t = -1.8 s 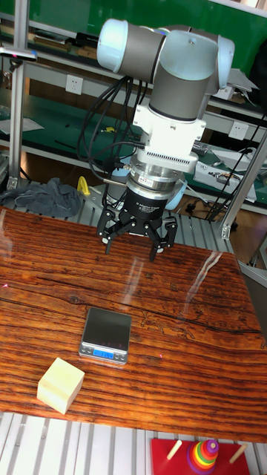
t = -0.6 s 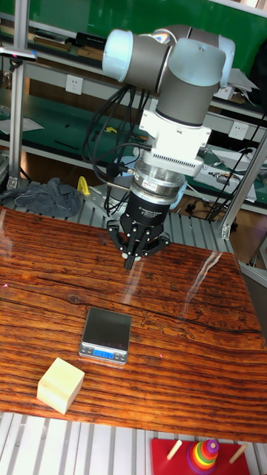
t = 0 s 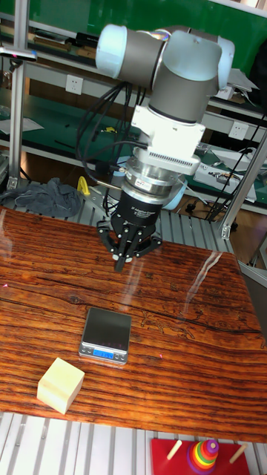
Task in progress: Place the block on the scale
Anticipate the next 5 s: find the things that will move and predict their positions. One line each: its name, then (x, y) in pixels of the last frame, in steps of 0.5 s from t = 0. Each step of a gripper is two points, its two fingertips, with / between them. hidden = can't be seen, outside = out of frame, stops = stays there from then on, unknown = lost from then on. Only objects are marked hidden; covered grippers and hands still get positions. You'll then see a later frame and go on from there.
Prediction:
black two-finger gripper: (117, 270)/(121, 271) (105, 273)/(109, 274) (103, 274)/(107, 275) (103, 275)/(108, 276) (92, 284)/(96, 285) (81, 296)/(85, 297) (76, 309)/(80, 309) (72, 318)/(80, 318) (68, 325)/(84, 327) (63, 332)/(83, 335) (56, 336)/(71, 340)

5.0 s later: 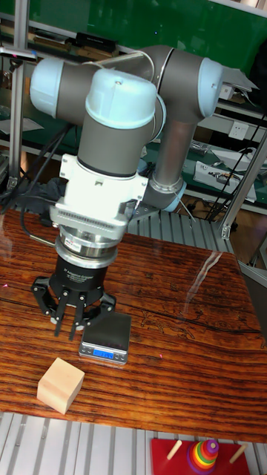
black two-finger gripper: (56, 336)/(71, 340) (63, 344)/(83, 338) (67, 355)/(88, 341) (68, 366)/(83, 347) (61, 370)/(76, 351) (59, 375)/(75, 353) (59, 382)/(75, 355) (62, 386)/(77, 357) (64, 388)/(78, 359) (60, 390)/(75, 360) (56, 393)/(71, 363)

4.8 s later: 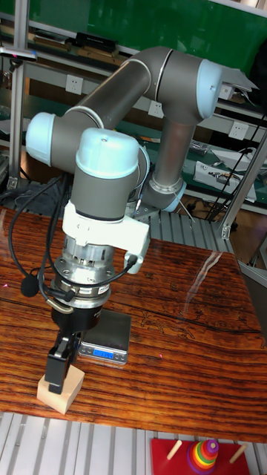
black two-finger gripper: (55, 392)/(71, 362) (57, 396)/(72, 366) (58, 398)/(74, 368) (58, 394)/(74, 365) (58, 390)/(75, 361) (51, 395)/(73, 362) (47, 397)/(70, 364) (48, 397)/(70, 365) (49, 398)/(70, 367) (48, 399)/(69, 370) (47, 396)/(68, 368)

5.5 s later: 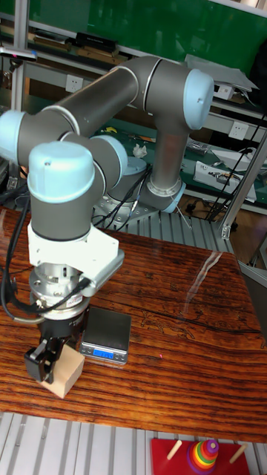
wooden block: (61, 369) (68, 360) (74, 357) (81, 358) (84, 359) (83, 357) (90, 339) (96, 331) (100, 328) (103, 326) (105, 325)
black two-finger gripper: (48, 381)/(72, 354) (53, 369)/(82, 347) (57, 363)/(89, 347) (64, 361)/(99, 356) (66, 358)/(104, 362) (65, 353)/(103, 361) (73, 334)/(109, 343) (80, 326)/(113, 335) (84, 323)/(117, 332) (87, 322)/(120, 329) (89, 321)/(122, 327)

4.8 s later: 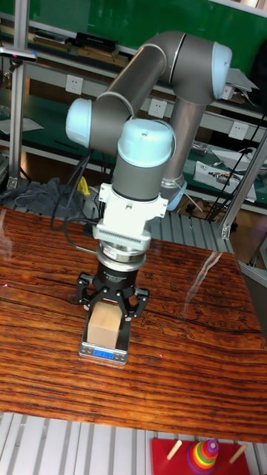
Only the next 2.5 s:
wooden block: (104, 326) (107, 324) (110, 323) (111, 325) (112, 328) (112, 328)
black two-finger gripper: (88, 321)/(121, 328) (91, 320)/(124, 326) (94, 320)/(126, 325) (94, 321)/(129, 325) (95, 323)/(132, 326) (92, 323)/(136, 326)

